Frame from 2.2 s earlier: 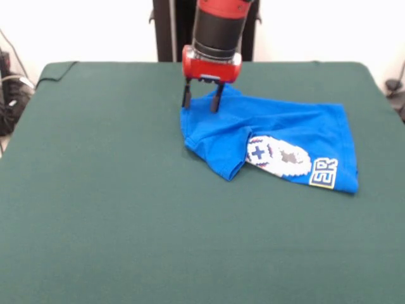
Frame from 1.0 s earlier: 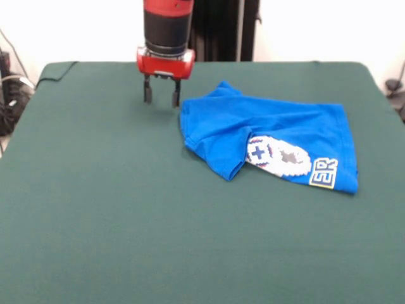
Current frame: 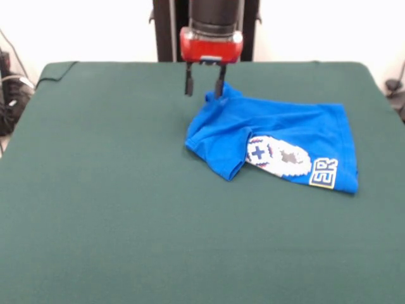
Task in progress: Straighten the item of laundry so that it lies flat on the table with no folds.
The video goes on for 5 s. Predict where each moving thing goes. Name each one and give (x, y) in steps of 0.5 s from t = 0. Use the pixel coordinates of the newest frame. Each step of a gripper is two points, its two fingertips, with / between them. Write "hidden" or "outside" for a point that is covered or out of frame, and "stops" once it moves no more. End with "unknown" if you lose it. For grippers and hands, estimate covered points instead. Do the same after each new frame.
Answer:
blue printed T-shirt: (277, 138) (274, 137) (274, 137) (274, 137) (274, 137) (271, 138) (266, 139) stops
gripper: (215, 96)/(193, 95) (221, 85)/(199, 84) (223, 91)/(201, 90) (228, 115)/(207, 113) (228, 122)/(208, 120) (220, 120)/(200, 116) (195, 110)/(175, 104) (184, 107)/(165, 101) (182, 116)/(163, 111) (188, 116)/(169, 112) (215, 111)/(195, 108)

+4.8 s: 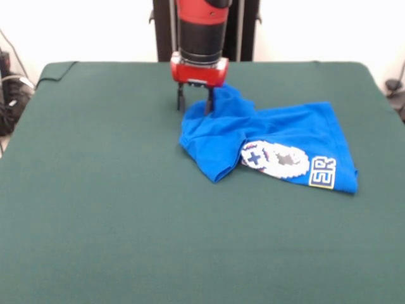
blue printed T-shirt: (268, 141) (268, 140) (267, 140) (267, 140) (267, 140) (267, 140) (263, 140) (261, 140) (261, 140) (256, 137) (218, 118)
gripper: (205, 114)/(185, 111) (228, 106)/(209, 104) (234, 102)/(234, 102) (232, 102)/(232, 102) (241, 98)/(220, 95) (240, 98)/(219, 94) (212, 118)/(192, 113) (210, 119)/(202, 117) (208, 118)/(208, 118) (201, 99)/(201, 99) (183, 42)/(183, 42)

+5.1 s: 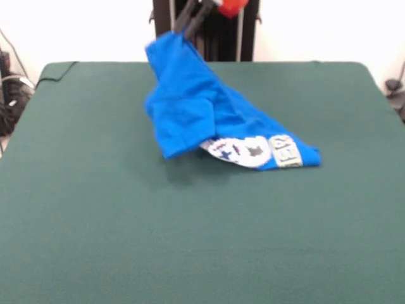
blue printed T-shirt: (214, 116) (166, 70) (130, 54) (131, 92) (147, 112) (177, 112) (198, 113) (215, 117) (247, 123) (286, 112) (316, 90)
gripper: (180, 29)/(180, 29) outside outside (148, 25)/(148, 25) (187, 76)/(187, 76) (230, 78)/(230, 78) (263, 77)/(263, 77) (286, 83)/(286, 83) (319, 91)/(319, 91) (359, 45)/(359, 45) (364, 16)/(364, 16)

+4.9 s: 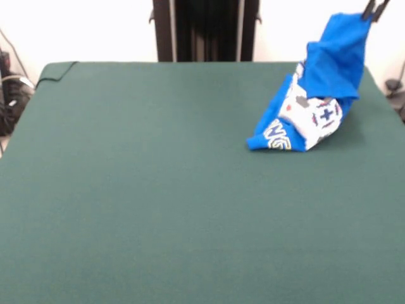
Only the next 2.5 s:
blue printed T-shirt: (318, 91) (310, 89) (321, 98) (326, 101) stops
gripper: (371, 20)/(371, 20) (338, 19)/(336, 18) (309, 17)/(289, 5) outside outside outside

